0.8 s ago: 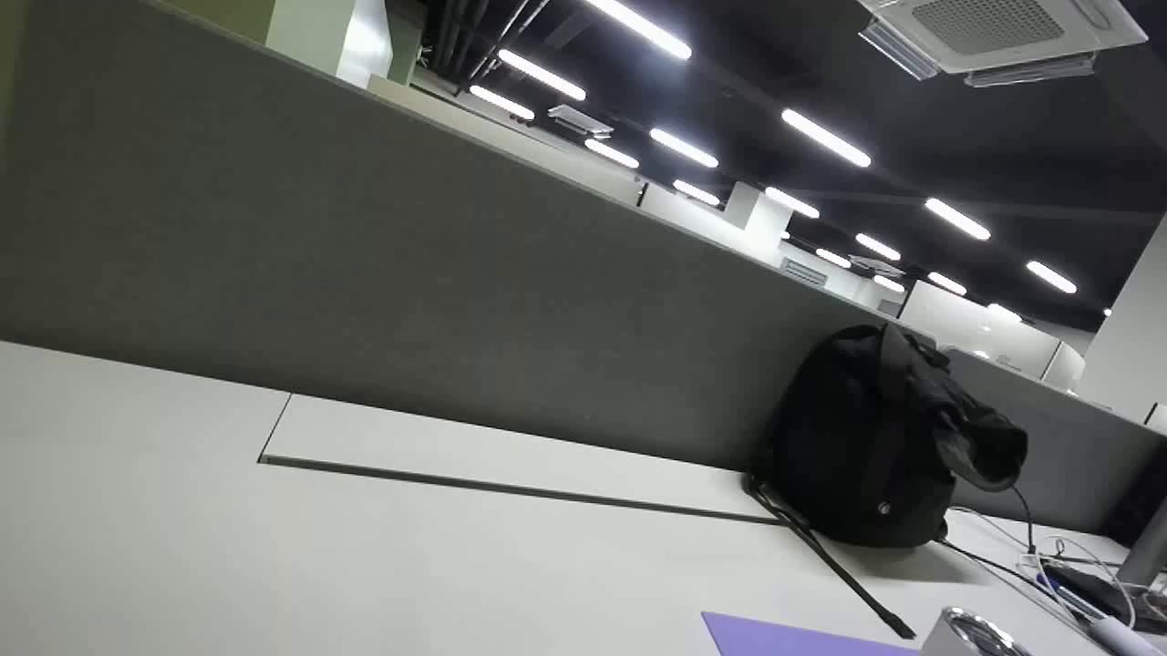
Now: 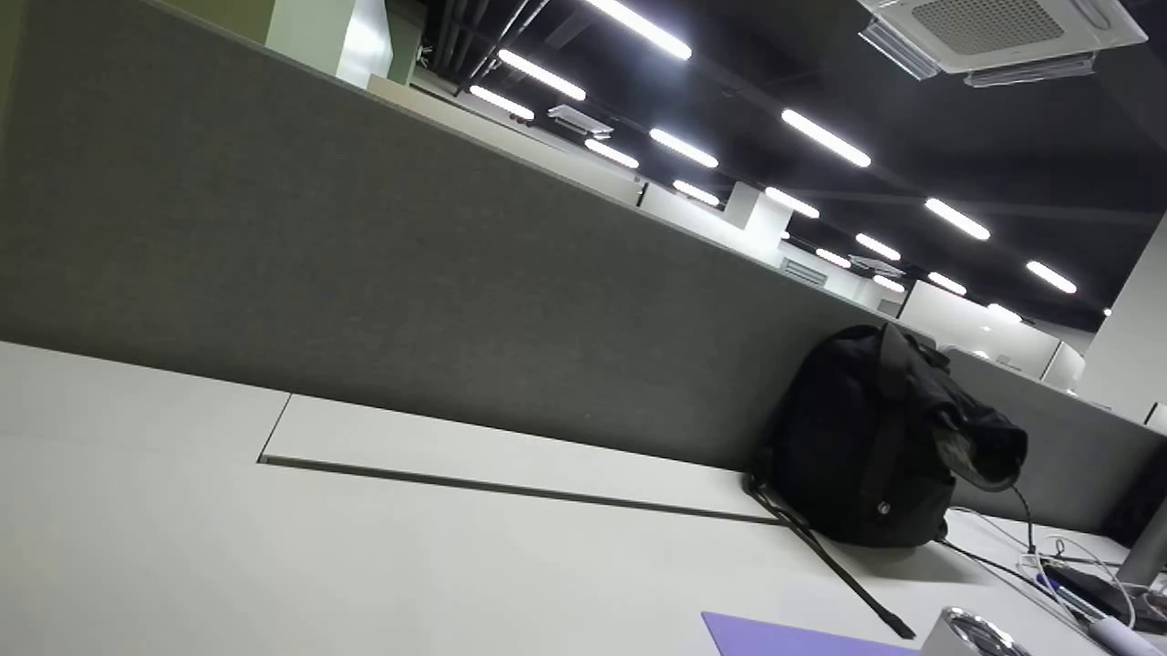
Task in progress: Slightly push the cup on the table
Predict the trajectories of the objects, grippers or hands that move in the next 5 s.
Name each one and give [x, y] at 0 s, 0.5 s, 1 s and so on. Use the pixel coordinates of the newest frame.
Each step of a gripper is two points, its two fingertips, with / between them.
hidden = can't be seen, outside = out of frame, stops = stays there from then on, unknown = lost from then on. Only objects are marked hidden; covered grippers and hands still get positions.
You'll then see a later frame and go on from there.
gripper: outside [1144, 478]/[1149, 493] [1012, 529]/[1012, 531] [1000, 584]/[1000, 584] [994, 583]/[994, 583] [996, 603]/[996, 603] [991, 632]/[990, 633] [983, 646]/[983, 646] [981, 642]/[981, 642] [973, 630]/[973, 631] [974, 568]/[974, 568]

